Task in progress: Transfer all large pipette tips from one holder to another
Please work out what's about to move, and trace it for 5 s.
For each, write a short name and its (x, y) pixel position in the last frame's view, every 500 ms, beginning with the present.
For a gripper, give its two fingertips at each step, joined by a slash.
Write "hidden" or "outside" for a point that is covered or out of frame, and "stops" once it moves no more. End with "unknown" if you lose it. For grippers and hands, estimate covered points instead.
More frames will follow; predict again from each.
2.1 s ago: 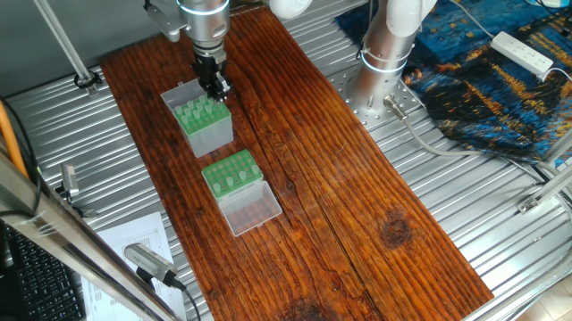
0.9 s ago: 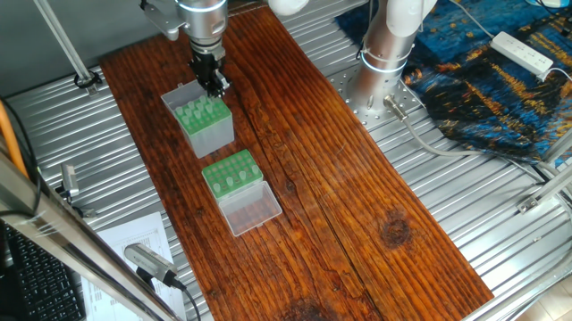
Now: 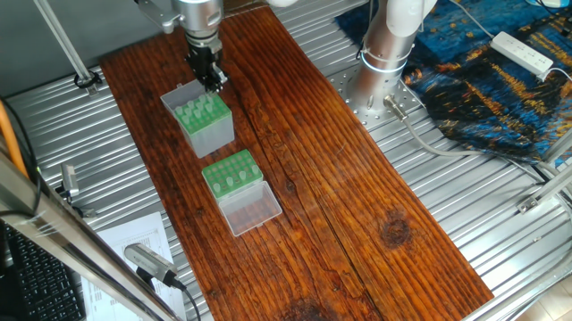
large translucent pipette tip: (213, 104) (213, 102) (212, 97) (211, 92) (210, 86) (211, 80) (216, 90) (223, 110) (228, 123) (232, 131) (236, 140)
gripper: (211, 95)/(209, 93) (210, 90)/(208, 88) (210, 83)/(208, 82) (210, 77)/(208, 75) (209, 70)/(206, 69) (210, 64)/(207, 62) (216, 78)/(213, 76) (225, 100)/(222, 98) (232, 110)/(229, 108) (233, 118)/(230, 116) (237, 129)/(234, 127)

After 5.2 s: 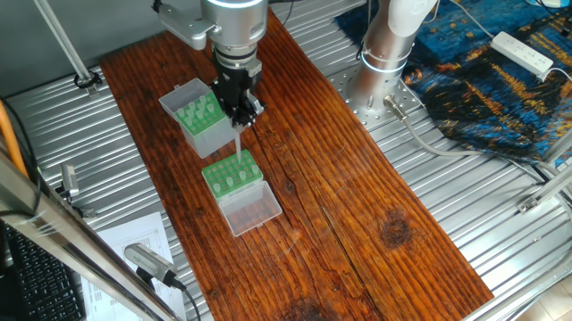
large translucent pipette tip: (238, 144) (241, 146) (243, 148) (244, 149) (245, 149) (246, 150) (247, 166) (248, 177) stops
gripper: (238, 128)/(235, 126) (241, 132)/(238, 130) (244, 132)/(241, 130) (244, 134)/(241, 132) (245, 133)/(243, 131) (245, 134)/(242, 132) (247, 135)/(240, 130) (226, 116)/(219, 112) (208, 104)/(201, 100) stops

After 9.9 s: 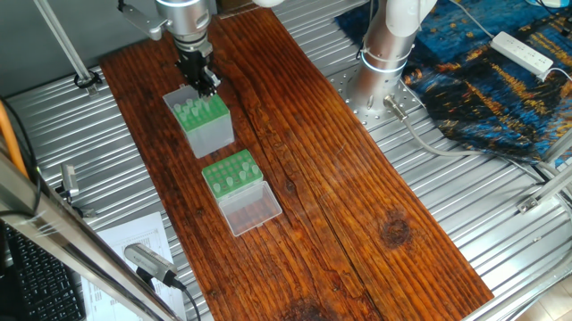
large translucent pipette tip: (208, 111) (207, 109) (207, 106) (206, 105) (206, 104) (206, 104) (206, 103) (207, 102) (208, 100) (209, 99) (211, 94)
gripper: (205, 99)/(203, 98) (204, 97)/(202, 95) (204, 94)/(201, 92) (204, 93)/(201, 91) (204, 93)/(201, 91) (204, 92)/(201, 90) (204, 90)/(201, 88) (205, 92)/(202, 91) (206, 90)/(203, 89) (207, 86)/(203, 85) (208, 79)/(205, 77)

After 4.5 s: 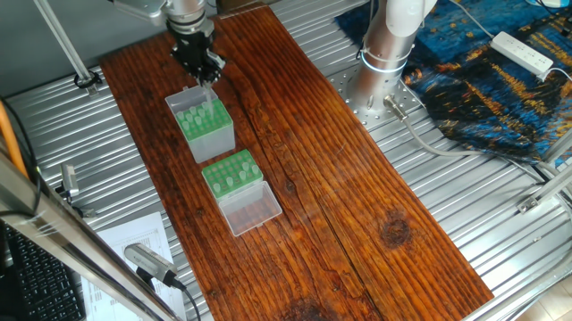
large translucent pipette tip: (209, 99) (211, 94) (215, 99) (223, 117) (226, 134) (226, 140) (228, 149) (231, 154) (230, 155) (231, 157) (232, 164)
gripper: (207, 86)/(203, 85) (208, 79)/(205, 77) (212, 82)/(208, 80) (226, 104)/(222, 102) (226, 117)/(222, 116) (223, 127)/(220, 125) (227, 135)/(223, 133) (230, 140)/(226, 138) (230, 142)/(226, 140) stops

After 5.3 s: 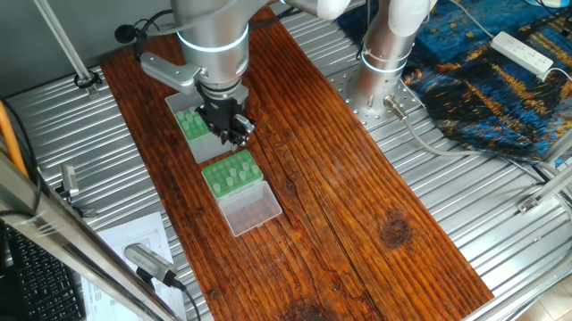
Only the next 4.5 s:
gripper: (232, 146)/(225, 142) (222, 129)/(215, 125) (203, 114)/(195, 111) (203, 115)/(196, 113) (203, 116)/(195, 115) (202, 118)/(195, 117) (203, 119)/(196, 119) stops

